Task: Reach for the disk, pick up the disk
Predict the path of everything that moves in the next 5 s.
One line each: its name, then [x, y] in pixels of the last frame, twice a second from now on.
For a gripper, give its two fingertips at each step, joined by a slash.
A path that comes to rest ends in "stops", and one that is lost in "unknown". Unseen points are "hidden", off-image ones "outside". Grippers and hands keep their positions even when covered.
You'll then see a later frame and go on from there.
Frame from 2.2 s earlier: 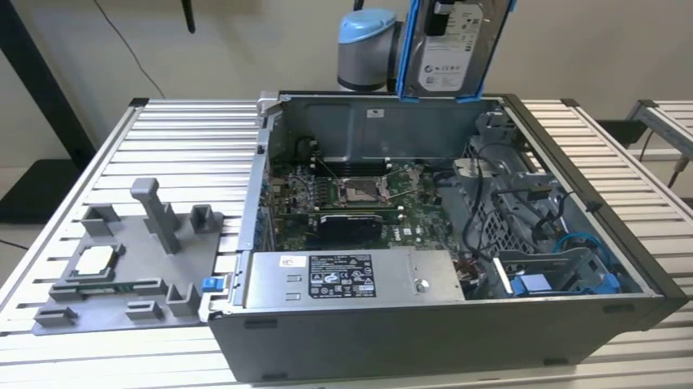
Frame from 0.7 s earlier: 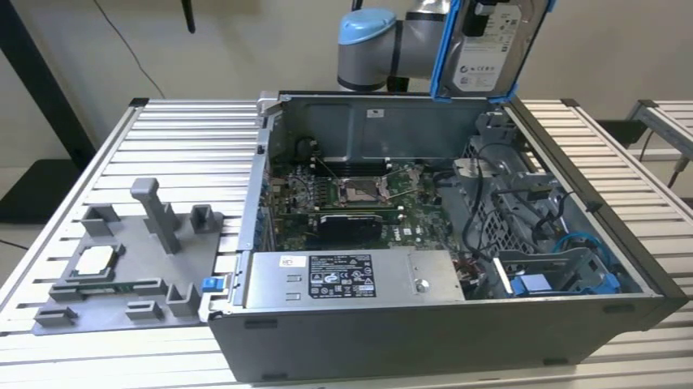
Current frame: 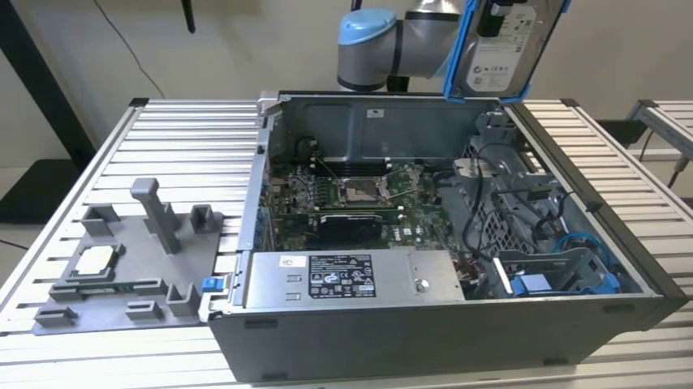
hard disk in blue caddy: [507, 39] [513, 39] [518, 39] [523, 39] [523, 39] [525, 41] [531, 44] [537, 50] [545, 57] [553, 66] [561, 75]
gripper: [485, 30]/[485, 30] [494, 30]/[494, 30] [501, 30]/[501, 30] [502, 30]/[502, 30] [502, 30]/[502, 30] [503, 31]/[503, 31] [507, 36]/[507, 36] [512, 43]/[512, 43] [517, 52]/[517, 52] [523, 60]/[523, 60] [530, 69]/[530, 69]

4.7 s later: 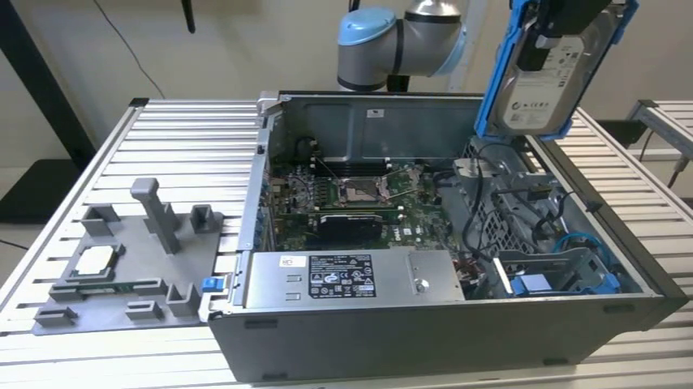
hard disk in blue caddy: [556, 69] [564, 79] [574, 89] [585, 101] [597, 115] [610, 131] [614, 152] [616, 168] [615, 173] [613, 179] [611, 185]
gripper: [526, 63]/[526, 63] [533, 72]/[533, 72] [542, 83]/[542, 83] [552, 94]/[552, 94] [563, 108]/[563, 108] [575, 125]/[575, 125] [582, 146]/[582, 146] [590, 169]/[590, 169] [593, 186]/[593, 186] [593, 186]/[593, 186] [589, 190]/[589, 190]

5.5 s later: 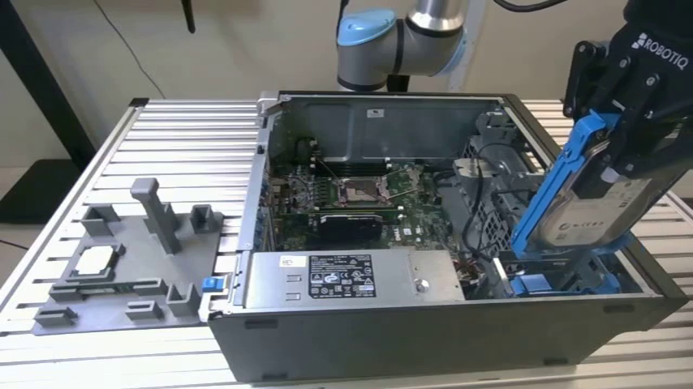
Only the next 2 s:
hard disk in blue caddy: [610, 190] [608, 196] [605, 202] [602, 205] [601, 207]
gripper: [581, 183]/[581, 183] [581, 187]/[581, 187] [580, 196]/[580, 196] [578, 200]/[578, 200] [578, 202]/[578, 202]

